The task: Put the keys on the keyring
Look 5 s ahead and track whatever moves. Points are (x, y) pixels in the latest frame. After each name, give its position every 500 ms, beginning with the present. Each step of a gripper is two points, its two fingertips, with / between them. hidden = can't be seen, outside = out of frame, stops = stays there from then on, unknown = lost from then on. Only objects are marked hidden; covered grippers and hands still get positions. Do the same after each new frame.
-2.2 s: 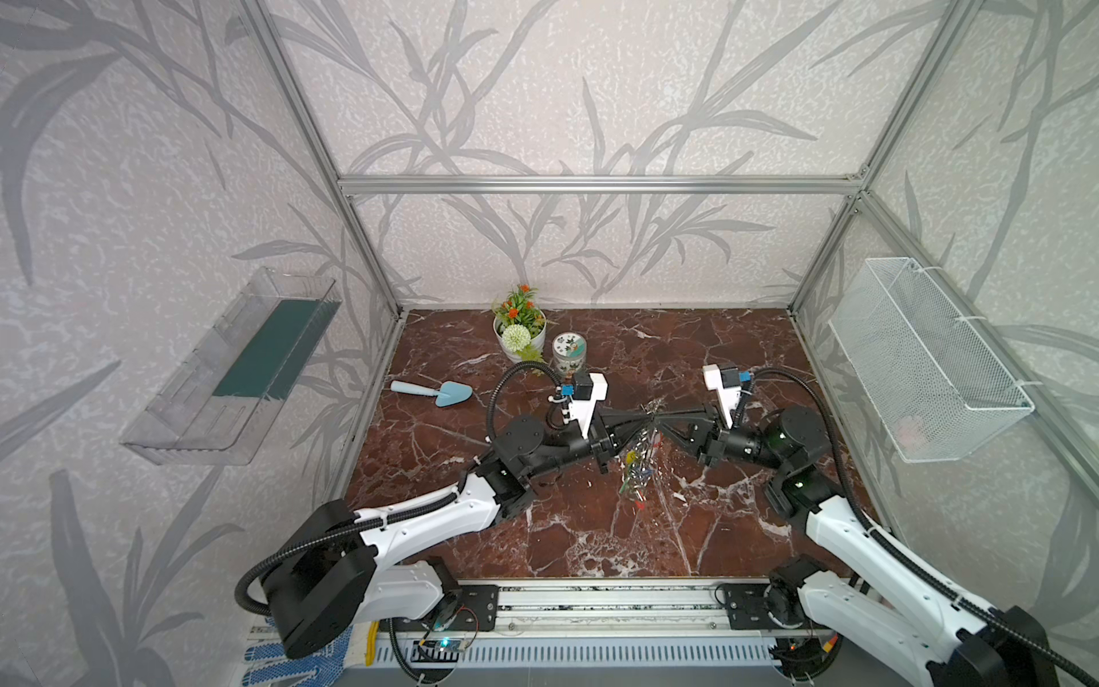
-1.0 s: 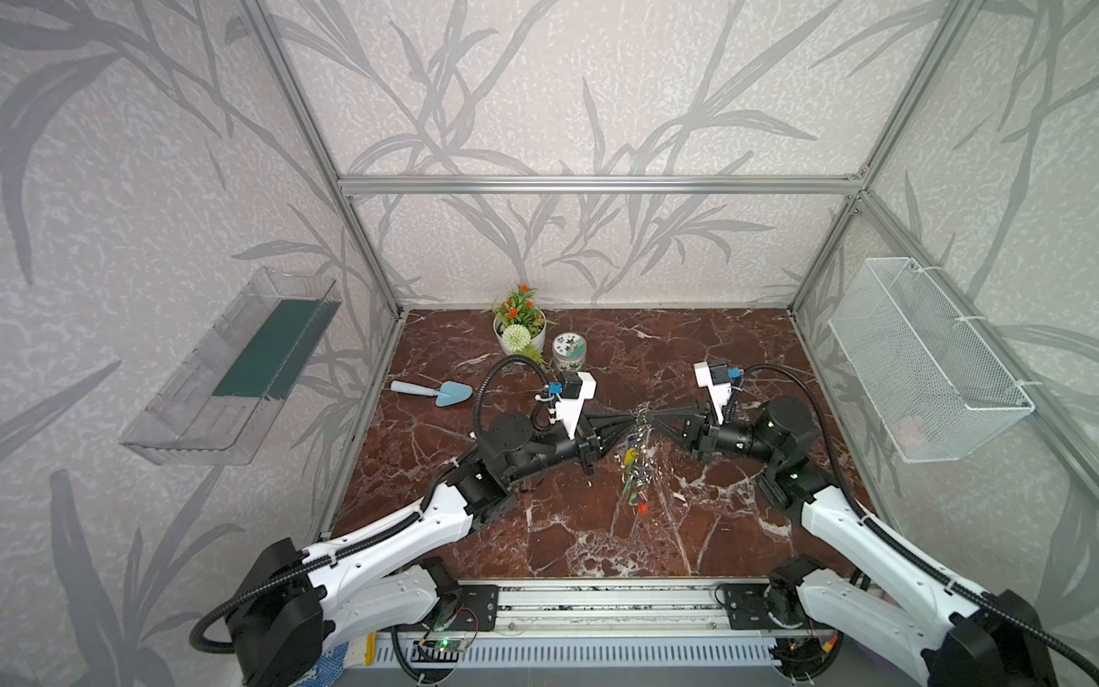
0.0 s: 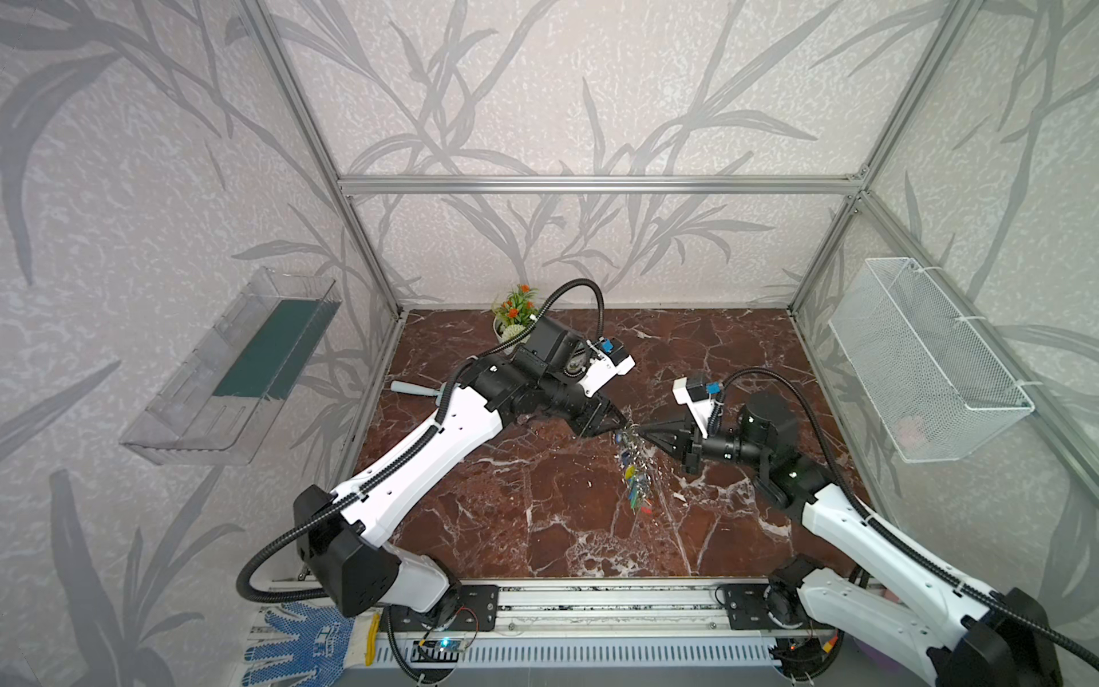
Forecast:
metal keyring with colorful tagged keys: (632, 460) (635, 465) (635, 464) (637, 465) (640, 467) (640, 458) (645, 445) stops
left gripper: (625, 419)/(622, 424) (639, 424)/(635, 429) (639, 424)/(635, 429) (639, 425)/(636, 430) (640, 426)/(638, 431) (641, 423)/(640, 428) (644, 411)/(644, 416) stops
right gripper: (635, 426)/(635, 431) (635, 426)/(635, 431) (635, 426)/(635, 431) (639, 422)/(637, 430) (652, 408)/(645, 422) (659, 403)/(654, 414) (652, 410)/(652, 421) (653, 410)/(652, 421) (661, 402)/(660, 414) (670, 389)/(670, 404) (654, 398)/(655, 411)

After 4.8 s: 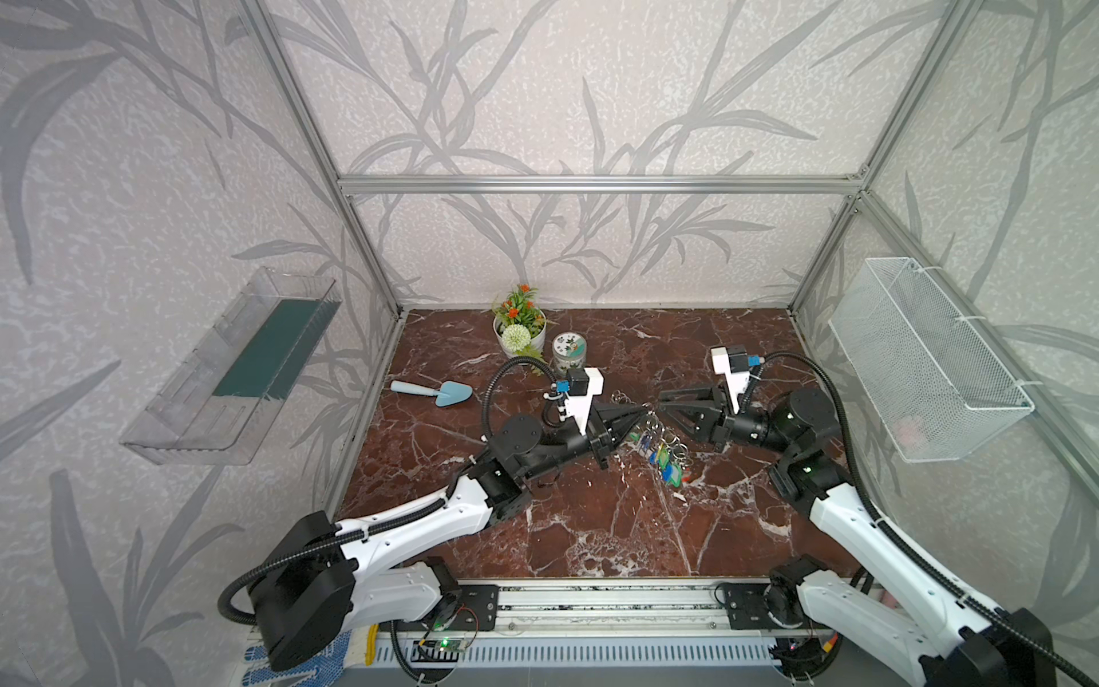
metal keyring with colorful tagged keys: (658, 445) (646, 443) (639, 445) (639, 446) (638, 442) (635, 451) (633, 461) (631, 464) (633, 465) (635, 464) (639, 458)
left gripper: (649, 407)/(649, 412) (647, 405)/(647, 410) (647, 405)/(647, 410) (647, 405)/(647, 412) (632, 396)/(636, 406) (625, 400)/(629, 416) (639, 415)/(638, 424) (642, 423)/(638, 428) (640, 423)/(636, 428) stops
right gripper: (658, 395)/(658, 409) (649, 404)/(651, 414) (649, 404)/(651, 414) (648, 406)/(649, 413) (646, 408)/(646, 413) (642, 417)/(642, 422) (640, 423)/(640, 428) (640, 424)/(640, 429) (639, 424)/(639, 429) (642, 419)/(640, 428) (647, 412)/(643, 425)

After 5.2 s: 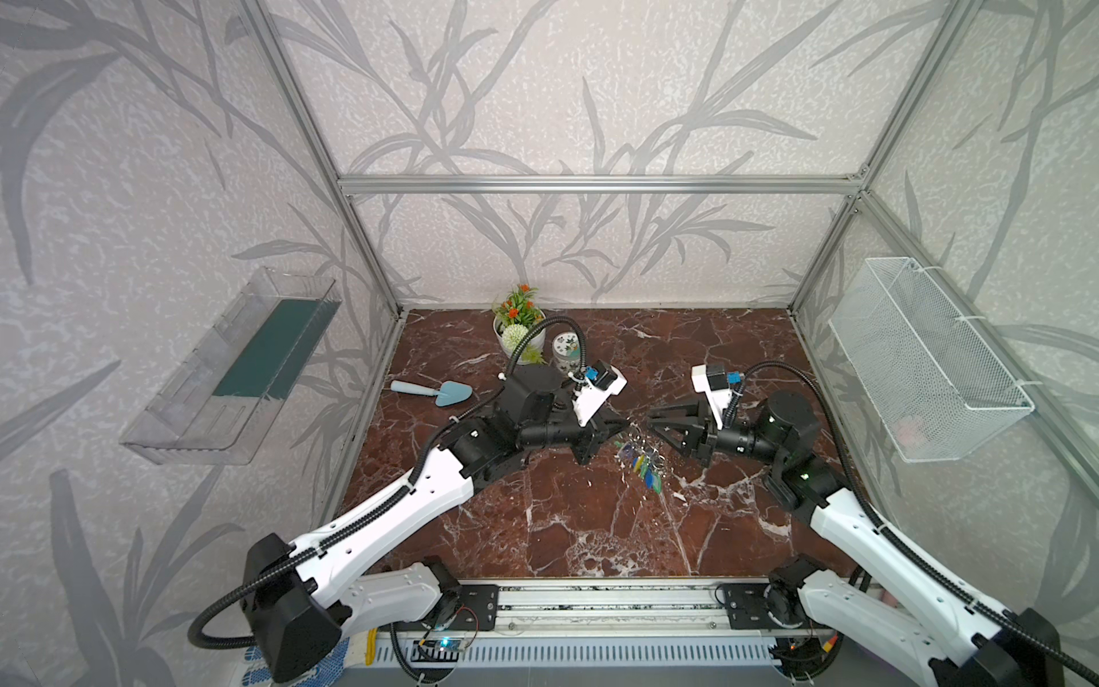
metal keyring with colorful tagged keys: (640, 455) (652, 449) (644, 439) (638, 428) (644, 426) (654, 431) (658, 433) (645, 434) (623, 423) stops
left gripper: (630, 421)/(629, 426) (636, 418)/(635, 423) (630, 404)/(631, 409) (630, 391)/(631, 397) (635, 393)/(637, 398) (639, 399)/(641, 404) (640, 400)/(642, 405) (638, 399)/(639, 404) (630, 390)/(632, 395) stops
right gripper: (649, 410)/(644, 424) (659, 401)/(653, 412) (665, 395)/(659, 405) (664, 400)/(658, 410) (664, 393)/(660, 405) (663, 379)/(660, 395) (653, 385)/(649, 399) (643, 391)/(640, 403) (639, 400)/(639, 408) stops

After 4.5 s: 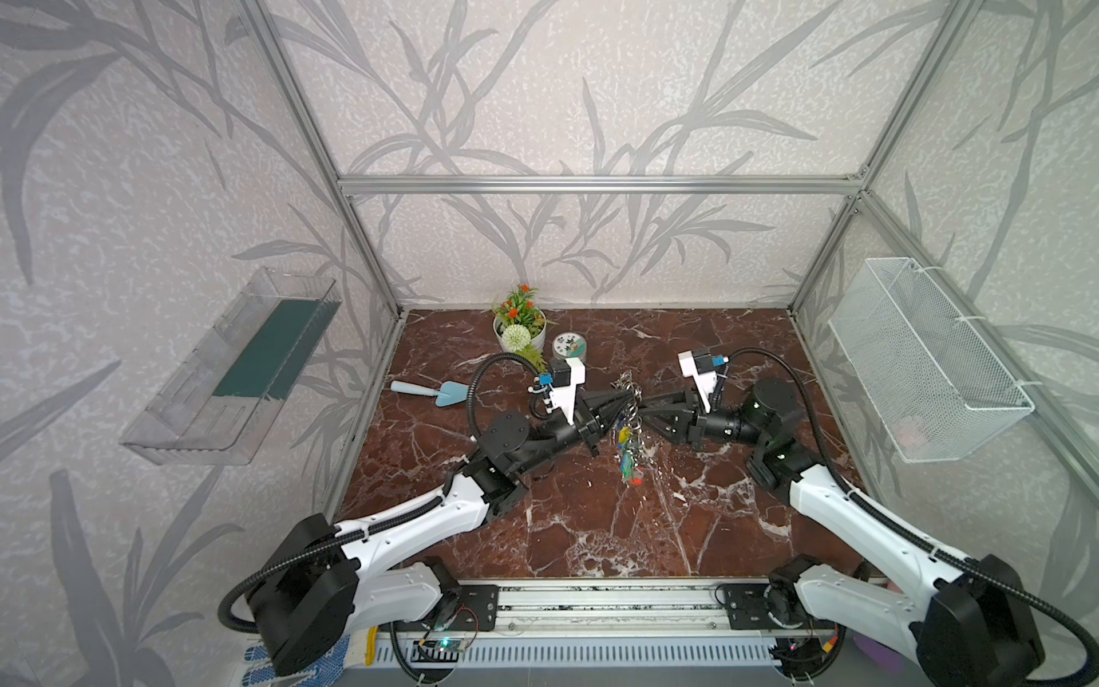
metal keyring with colorful tagged keys: (630, 429) (630, 424) (630, 419) (630, 419) (640, 424) (650, 430) (652, 433) (647, 433) (636, 439) (630, 451) (622, 455)
left gripper: (632, 392)/(634, 397) (633, 387)/(634, 392) (633, 383)/(635, 388) (634, 384)/(635, 389) (641, 391)/(642, 396) (649, 397)/(649, 402) (649, 397)/(649, 402) (642, 395)/(644, 402) (622, 390)/(628, 403) (622, 401)/(627, 418) (634, 417)/(632, 425)
right gripper: (640, 402)/(640, 416) (641, 405)/(641, 416) (642, 408)/(642, 416) (667, 389)/(667, 400) (665, 383)/(665, 395) (655, 384)/(655, 396) (649, 389)/(650, 398) (646, 393)/(646, 399) (640, 401)/(640, 406) (638, 413)/(638, 418) (636, 417)/(636, 422)

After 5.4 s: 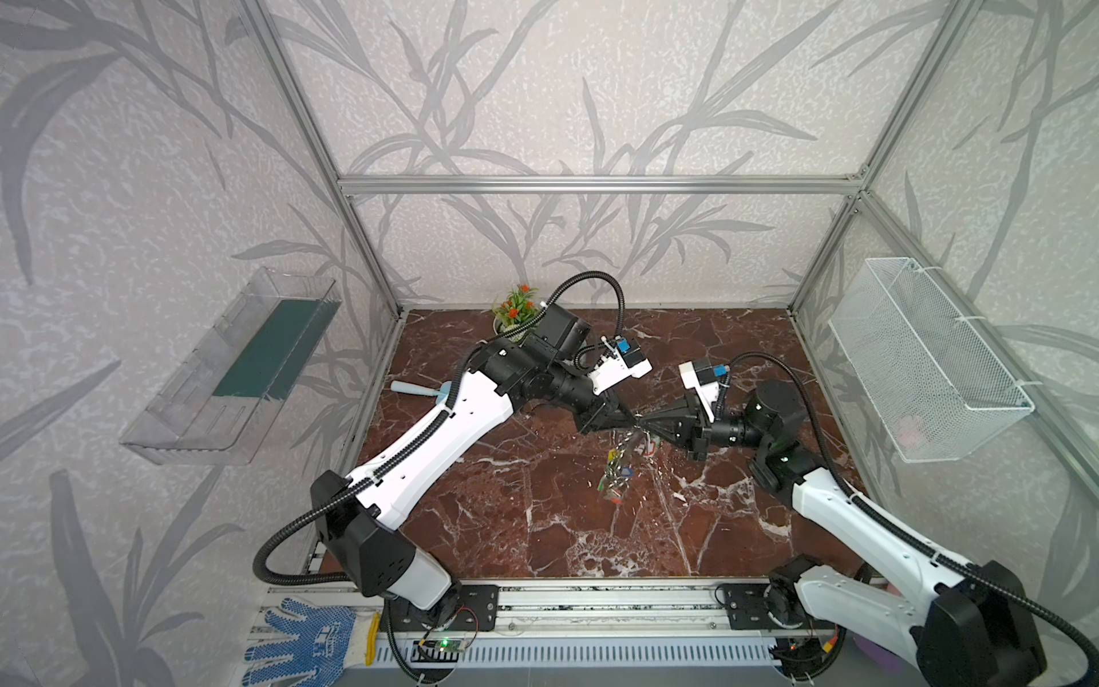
metal keyring with colorful tagged keys: (620, 455) (619, 455) (619, 455) (626, 455) (643, 454) (648, 444) stops
right gripper: (635, 417)/(635, 423) (635, 417)/(635, 423) (643, 409)/(640, 420) (653, 401)/(650, 416) (648, 404)/(648, 419) (649, 404)/(649, 417) (650, 405)/(651, 416) (651, 405)/(653, 416) (656, 401)/(657, 412) (664, 394)/(663, 408) (671, 388)/(670, 404)

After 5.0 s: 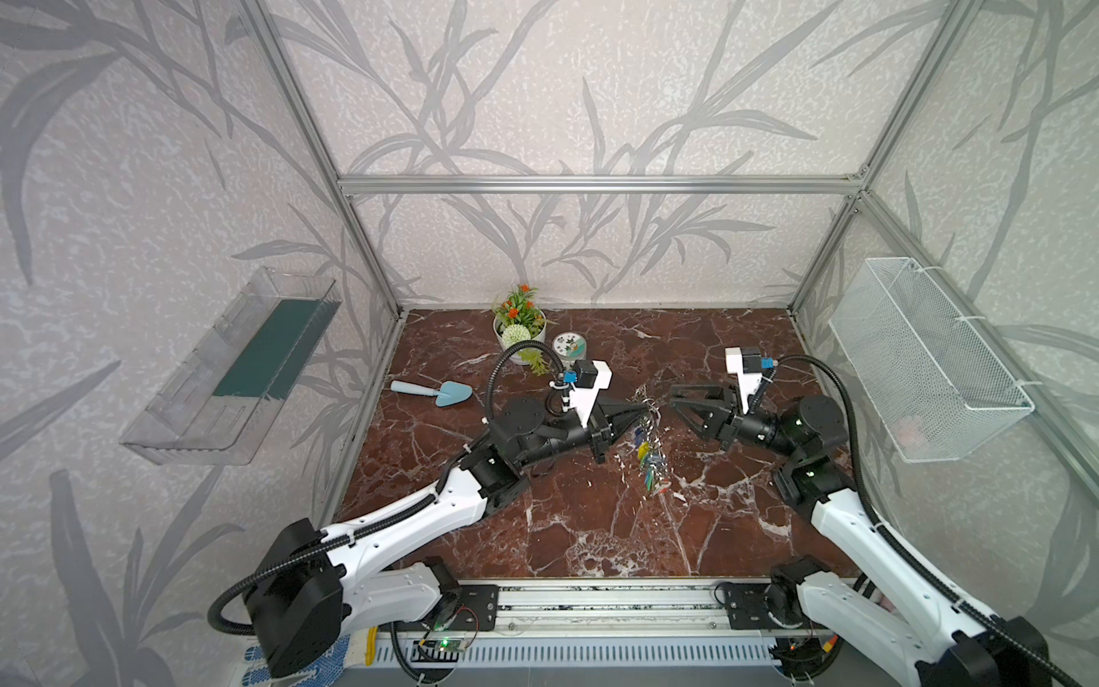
right gripper: (671, 388)/(670, 404) (660, 398)/(663, 411) (656, 402)/(660, 412) (654, 401)/(656, 410) (653, 399)/(653, 407) stops

